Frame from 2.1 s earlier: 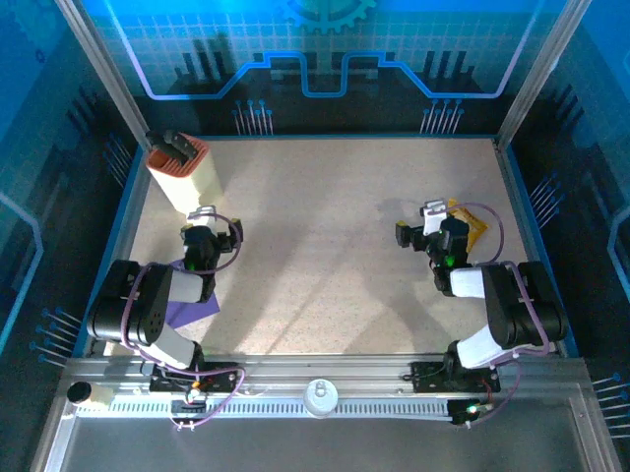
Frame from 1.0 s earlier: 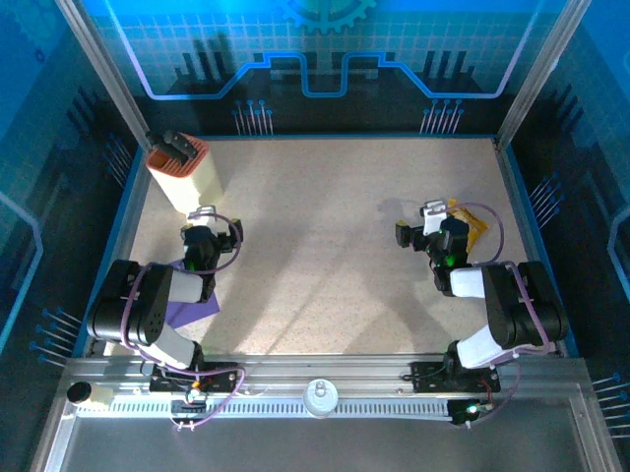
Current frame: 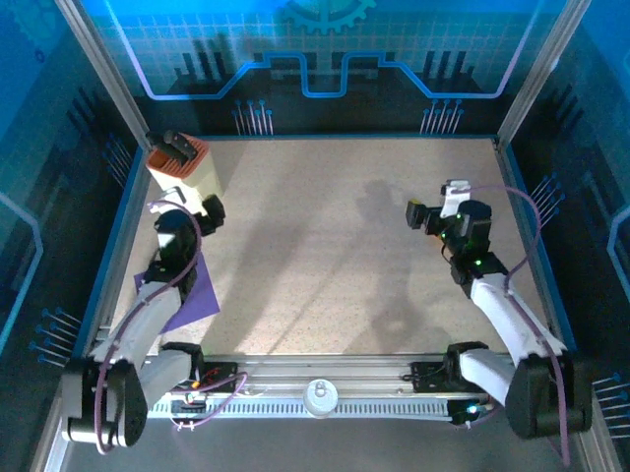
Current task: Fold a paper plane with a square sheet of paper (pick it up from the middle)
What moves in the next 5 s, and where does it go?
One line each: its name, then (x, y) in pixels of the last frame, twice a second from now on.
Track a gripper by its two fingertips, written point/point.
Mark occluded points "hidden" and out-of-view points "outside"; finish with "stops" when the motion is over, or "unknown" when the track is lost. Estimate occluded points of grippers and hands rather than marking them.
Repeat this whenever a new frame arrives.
purple square paper sheet: (176, 293) (176, 293) (176, 293) (229, 288) (245, 288) (250, 290) (278, 283) (302, 278) stops
robot's left gripper: (176, 213)/(210, 199) (179, 274)/(204, 248) (190, 290)/(214, 265) (244, 287)/(269, 266) (269, 270)/(299, 256) (249, 286)/(280, 275) (276, 284)/(306, 273) (306, 273)/(338, 265) (288, 268)/(321, 269) (293, 269)/(326, 270) (292, 269)/(326, 272)
robot's right gripper: (415, 201)/(450, 200) (395, 236)/(421, 243) (395, 250)/(421, 259) (400, 264)/(426, 276) (381, 274)/(403, 287) (352, 266)/(379, 273) (368, 258)/(392, 266) (376, 266)/(401, 275) (355, 274)/(383, 280) (365, 276)/(395, 284) (366, 279)/(396, 287)

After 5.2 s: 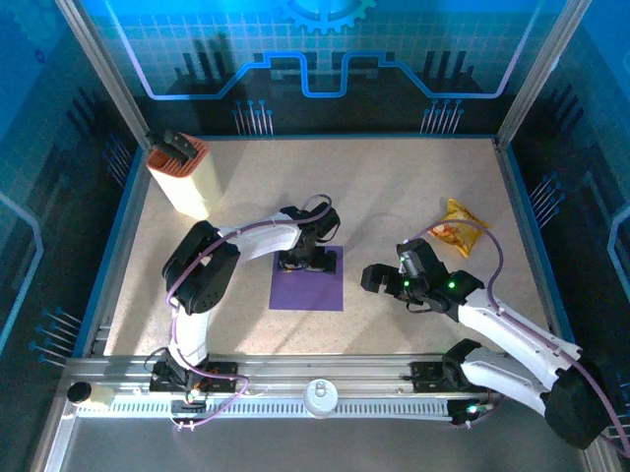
purple square paper sheet: (307, 277) (307, 277) (307, 277) (307, 277) (306, 277) (306, 277) (307, 277) (312, 273) (317, 267) (323, 260) (327, 268)
robot's left gripper: (292, 269)/(326, 272) (291, 272)/(325, 274) (291, 272)/(325, 274) (290, 272)/(323, 274) (287, 275)/(321, 276) (287, 275)/(321, 277) (290, 275)/(321, 277) (298, 275)/(316, 277) (303, 270)/(316, 271) (314, 258)/(327, 257) (323, 267)/(335, 262)
robot's right gripper: (366, 279)/(396, 287) (368, 279)/(398, 287) (371, 282)/(402, 291) (372, 282)/(402, 291) (372, 282)/(402, 291) (372, 284)/(402, 293) (372, 283)/(402, 293) (372, 283)/(402, 293) (376, 285)/(407, 296) (378, 284)/(409, 296) (378, 278)/(408, 289)

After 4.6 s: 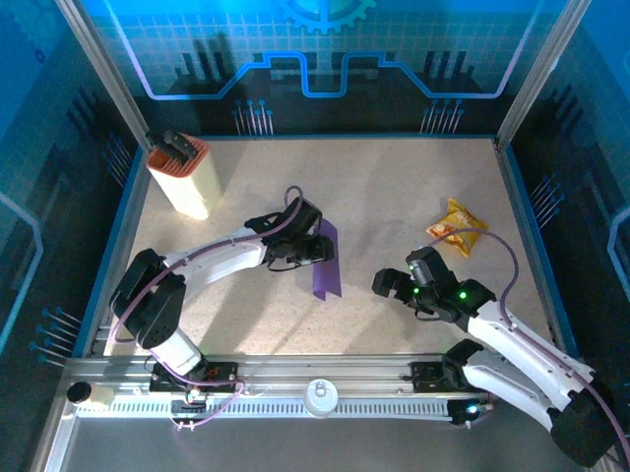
purple square paper sheet: (324, 259) (328, 270) (329, 277) (325, 280) (319, 282) (315, 284) (313, 285) (313, 285) (318, 288) stops
robot's left gripper: (316, 258)/(329, 255) (324, 269)/(336, 264) (319, 278)/(332, 272) (307, 283)/(325, 277) (294, 283)/(315, 278) (294, 281)/(312, 278) (292, 283)/(310, 281) (292, 283)/(310, 281) (299, 271)/(317, 266) (301, 281)/(318, 277) (305, 285)/(321, 283)
robot's right gripper: (378, 283)/(409, 294) (376, 277)/(405, 289) (371, 269)/(398, 280) (365, 283)/(395, 294) (354, 283)/(371, 288) (336, 286)/(342, 287) (328, 286)/(331, 287) (322, 288)/(324, 289) (329, 292)/(330, 292) stops

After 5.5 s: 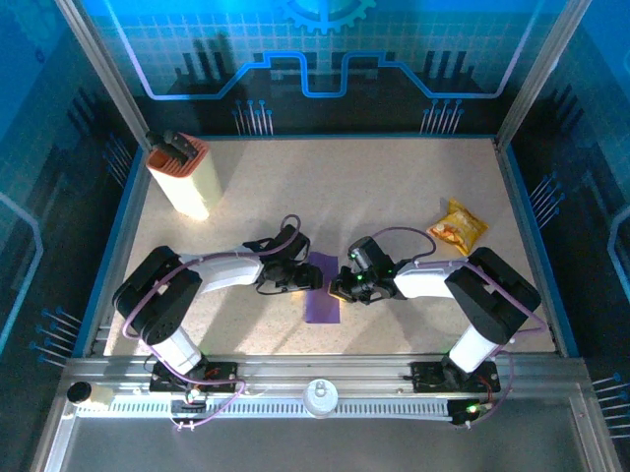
robot's right gripper: (331, 292)/(333, 293) (344, 263)/(348, 265) (363, 273)/(367, 276) (362, 276)/(367, 279) (360, 279)/(365, 282) (360, 279)/(366, 282) (359, 281)/(365, 284) (356, 284)/(362, 287) (351, 282)/(357, 285) stops

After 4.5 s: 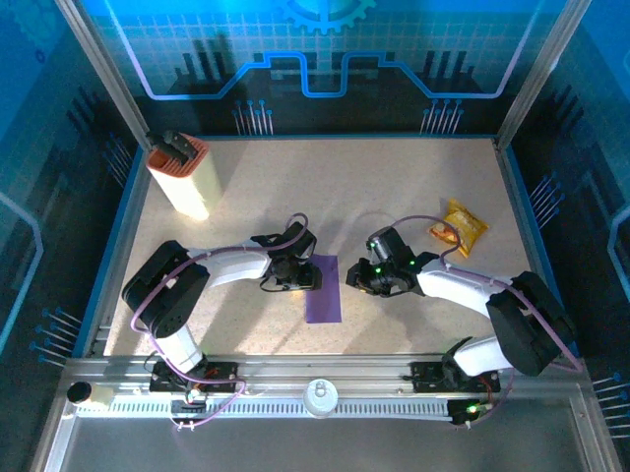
purple square paper sheet: (322, 288) (322, 288) (322, 288) (322, 288) (322, 288) (322, 288) (325, 286) (333, 284) (341, 282) stops
robot's left gripper: (302, 286)/(316, 285) (302, 286)/(316, 286) (302, 286)/(316, 286) (302, 286)/(316, 286) (302, 286)/(316, 286) (302, 286)/(316, 286) (302, 286)/(316, 286) (301, 265)/(315, 263) (329, 264)/(330, 264) (341, 269)/(341, 269) (324, 284)/(324, 284)
robot's right gripper: (348, 282)/(354, 284) (347, 281)/(353, 284) (346, 282)/(351, 284) (345, 281)/(350, 284) (342, 284)/(345, 286) (328, 282)/(329, 282) (327, 286)/(327, 286) (341, 280)/(341, 280) (346, 279)/(346, 279) stops

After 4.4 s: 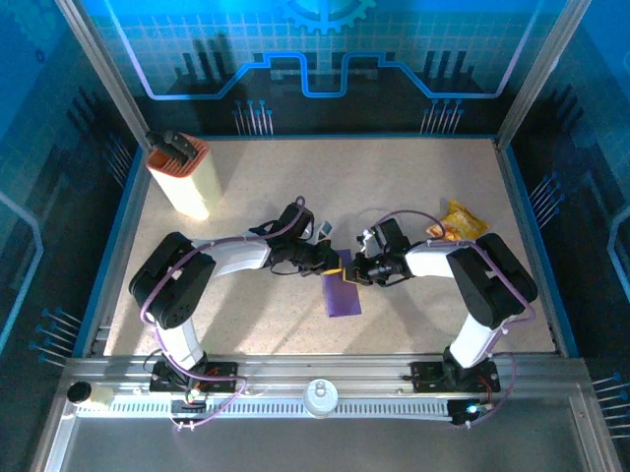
robot's left gripper: (341, 269)/(341, 269) (329, 282)/(329, 282) (325, 273)/(325, 273) (329, 273)/(329, 273) (325, 273)/(325, 273) (328, 270)/(328, 270) (327, 269)/(327, 269) (329, 265)/(330, 265) (323, 257)/(323, 257) (320, 250)/(320, 250) (328, 257)/(328, 257)

